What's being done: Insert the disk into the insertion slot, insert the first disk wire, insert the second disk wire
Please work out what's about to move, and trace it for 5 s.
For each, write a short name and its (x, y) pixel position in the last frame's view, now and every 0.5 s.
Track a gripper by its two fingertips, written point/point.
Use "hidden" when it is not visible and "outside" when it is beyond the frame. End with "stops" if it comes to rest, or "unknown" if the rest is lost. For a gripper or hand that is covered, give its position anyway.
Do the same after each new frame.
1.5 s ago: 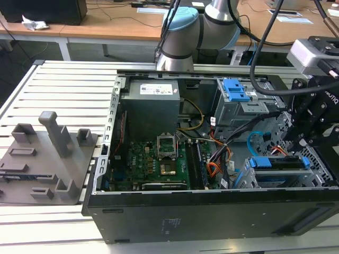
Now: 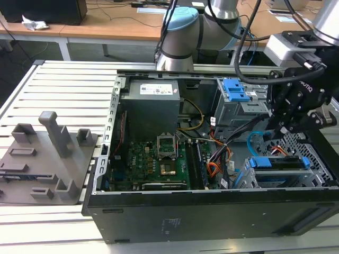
blue SATA cable with black connector: (254, 139) (254, 139) (254, 139) (254, 139) (254, 140) (256, 145) (259, 147) (261, 147) (263, 146) stops
gripper: (269, 129)/(275, 137) (261, 130)/(267, 139) (258, 134)/(264, 142) (260, 137)/(262, 140) (261, 139)/(263, 142) (265, 147)/(267, 150) (272, 155)/(274, 158) (276, 156)/(278, 159) stops

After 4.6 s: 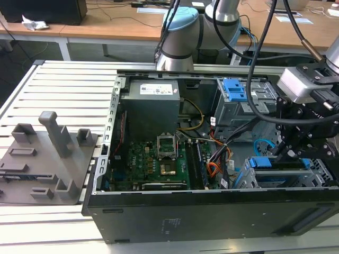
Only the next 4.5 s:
gripper: (277, 154)/(279, 157) (277, 154)/(279, 157) (278, 154)/(280, 157) (278, 155)/(279, 158) (277, 156)/(279, 158) (277, 156)/(278, 159) (277, 154)/(279, 161) (283, 145)/(285, 150) (284, 143)/(284, 144) (282, 143)/(282, 144)

